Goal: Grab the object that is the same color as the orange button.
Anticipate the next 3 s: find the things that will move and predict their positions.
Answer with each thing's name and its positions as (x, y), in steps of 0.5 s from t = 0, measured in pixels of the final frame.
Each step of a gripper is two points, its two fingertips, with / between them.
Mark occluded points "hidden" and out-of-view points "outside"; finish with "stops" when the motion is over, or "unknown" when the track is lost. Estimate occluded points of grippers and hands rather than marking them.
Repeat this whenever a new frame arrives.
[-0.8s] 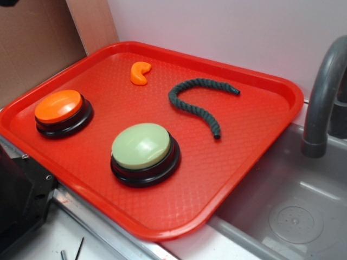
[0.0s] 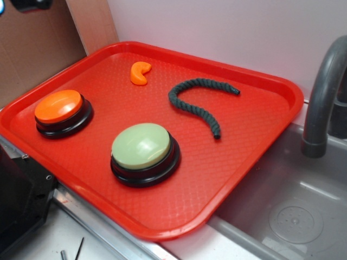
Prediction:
orange toy shrimp: (139, 73) (139, 73) (139, 73) (139, 73) (144, 73) (136, 61) (111, 40)
robot's right gripper: (3, 13)/(41, 8) (66, 38)/(106, 23) (109, 63)/(145, 49) (130, 75)/(162, 66) (141, 77)/(161, 73) (140, 71)/(159, 69) (114, 44)/(131, 42)

